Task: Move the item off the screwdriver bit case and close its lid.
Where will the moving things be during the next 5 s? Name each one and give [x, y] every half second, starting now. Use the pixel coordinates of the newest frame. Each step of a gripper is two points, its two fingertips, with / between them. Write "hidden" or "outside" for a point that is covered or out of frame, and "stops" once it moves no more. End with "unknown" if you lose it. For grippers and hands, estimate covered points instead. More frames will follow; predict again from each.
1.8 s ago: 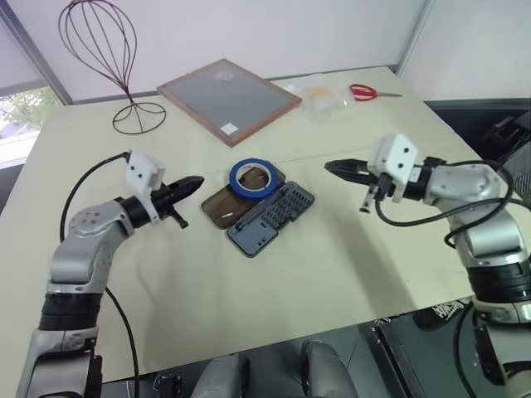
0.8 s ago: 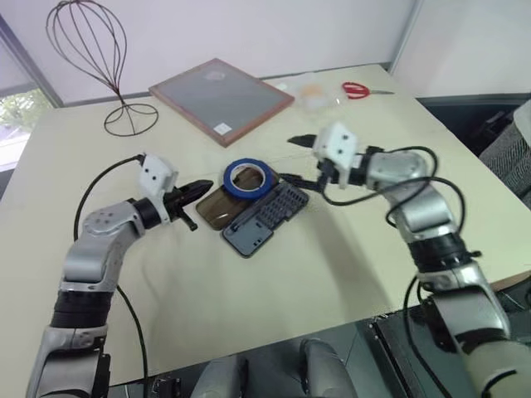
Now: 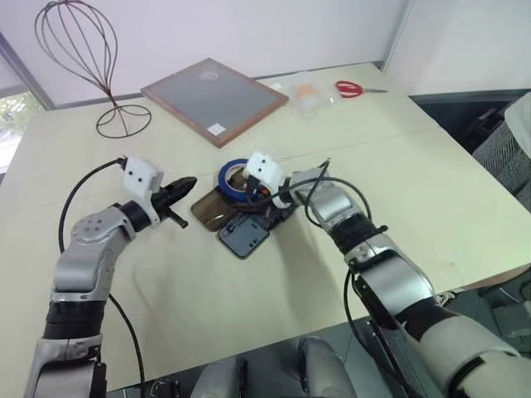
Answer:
blue tape roll: [241, 179] [243, 179] [254, 167] [350, 165] [468, 166] [453, 183] [446, 190] hidden [452, 194] [450, 193] [448, 192]
left gripper: [195, 177]/[197, 180] [196, 181]/[197, 183] [196, 182]/[198, 185] [206, 184]/[207, 186] [217, 186]/[218, 188] [218, 187]/[219, 189] [217, 189]/[218, 192] [216, 183]/[225, 191] [213, 171]/[230, 187] [217, 177]/[232, 197] [214, 184]/[226, 200]
right gripper: [240, 175]/[235, 206] [235, 187]/[233, 201] [244, 179]/[242, 189] [337, 171]/[334, 179] [450, 165]/[446, 170] [425, 159]/[412, 169] [383, 110]/[352, 132] [338, 122]/[308, 144] [318, 140]/[289, 163] [318, 144]/[290, 167] [321, 144]/[292, 166]

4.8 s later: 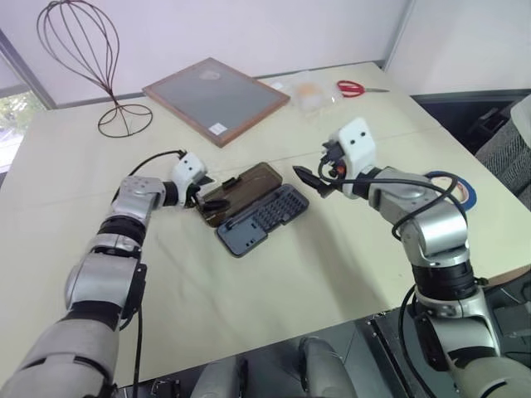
screwdriver bit case with translucent lid: [252, 209] [252, 208] [256, 222] [266, 253] [267, 261] stops
left gripper: [215, 181]/[230, 202] [214, 188]/[220, 196] [220, 198]/[222, 201] [233, 216]/[236, 218] [233, 222]/[235, 226] [231, 219]/[235, 230] [234, 191]/[246, 218] [243, 258]/[244, 262] [241, 293]/[241, 296] [246, 284]/[246, 288] [244, 285]/[244, 289]
right gripper: [322, 144]/[293, 167] [320, 143]/[291, 166] [321, 142]/[292, 165] [324, 139]/[295, 163] [324, 140]/[296, 163] [324, 140]/[296, 163] [324, 141]/[296, 164] [324, 166]/[300, 190] [306, 179]/[289, 207] [271, 186]/[268, 221] [278, 191]/[274, 221]

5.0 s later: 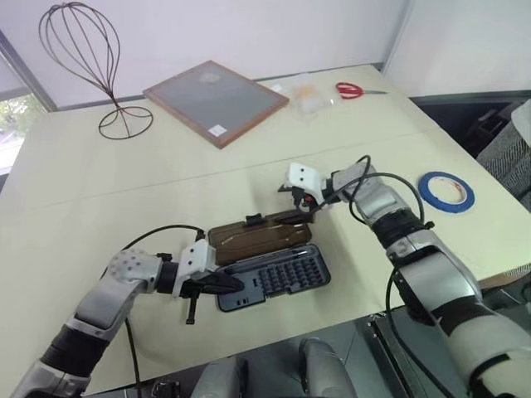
screwdriver bit case with translucent lid: [267, 259] [264, 255] [264, 255] [264, 255] [263, 250] [261, 239] [261, 244] stops
left gripper: [244, 285]/[244, 289] [240, 278]/[240, 281] [238, 274]/[238, 277] [238, 273]/[238, 276] [237, 263]/[237, 266] [237, 230]/[237, 233] [218, 184]/[219, 187] [226, 190]/[227, 192] [235, 244]/[235, 247] [239, 253]/[239, 255] [240, 253]/[240, 255]
right gripper: [278, 191]/[274, 221] [270, 207]/[274, 213] [270, 207]/[273, 213] [264, 207]/[261, 216] [266, 208]/[266, 215] [269, 197]/[273, 204] [265, 193]/[268, 199] [265, 192]/[268, 197] [262, 186]/[261, 192] [267, 185]/[265, 207] [270, 190]/[269, 211]

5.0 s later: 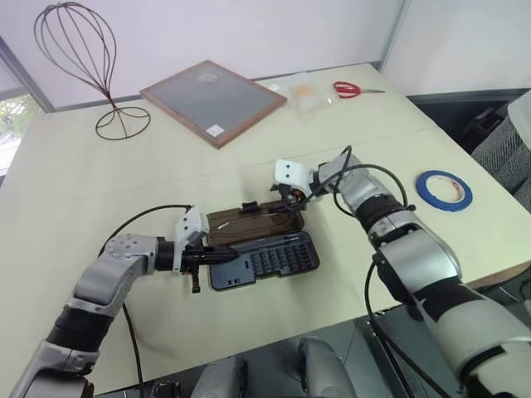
screwdriver bit case with translucent lid: [261, 245] [250, 236] [247, 236] [244, 237] [243, 240] [244, 239] [245, 237] [250, 231] [251, 238] [253, 240] [251, 248]
left gripper: [240, 253]/[240, 255] [238, 252]/[238, 254] [232, 205]/[233, 208] [211, 166]/[212, 169] [189, 182]/[191, 184] [197, 209]/[197, 212] [205, 212]/[206, 215] [210, 211]/[211, 214] [214, 209]/[214, 212] [217, 219]/[217, 222] [221, 229]/[221, 232]
right gripper: [270, 190]/[269, 211] [269, 198]/[271, 206] [261, 195]/[263, 200] [256, 193]/[259, 197] [254, 193]/[257, 197] [254, 192]/[257, 197] [255, 189]/[259, 193] [265, 182]/[266, 188] [268, 177]/[266, 194] [284, 134]/[275, 179] [316, 144]/[304, 188]

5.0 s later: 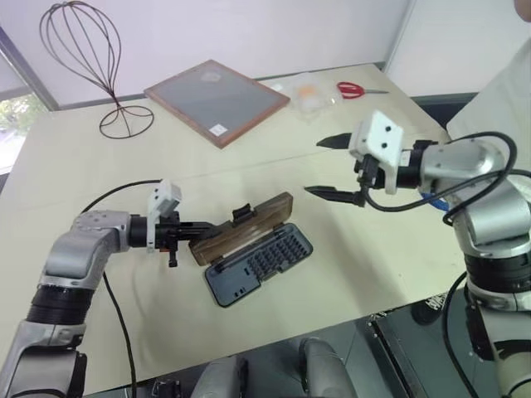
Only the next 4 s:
screwdriver bit case with translucent lid: [251, 248] [261, 262] [262, 263] [262, 263] [262, 263] [262, 262] stops
left gripper: [221, 229]/[221, 232] [237, 265]/[237, 269] [251, 229]/[251, 232] [262, 209]/[262, 211] [260, 229]/[260, 231] [263, 235]/[263, 238] [260, 238]/[260, 241] [256, 231]/[256, 234] [240, 215]/[240, 217]
right gripper: [316, 144]/[304, 188] [319, 152]/[305, 194] [309, 178]/[300, 213] [290, 231]/[290, 234] [267, 276]/[267, 279] [266, 277]/[268, 281] [265, 275]/[266, 279] [278, 268]/[279, 271] [317, 247]/[317, 250]

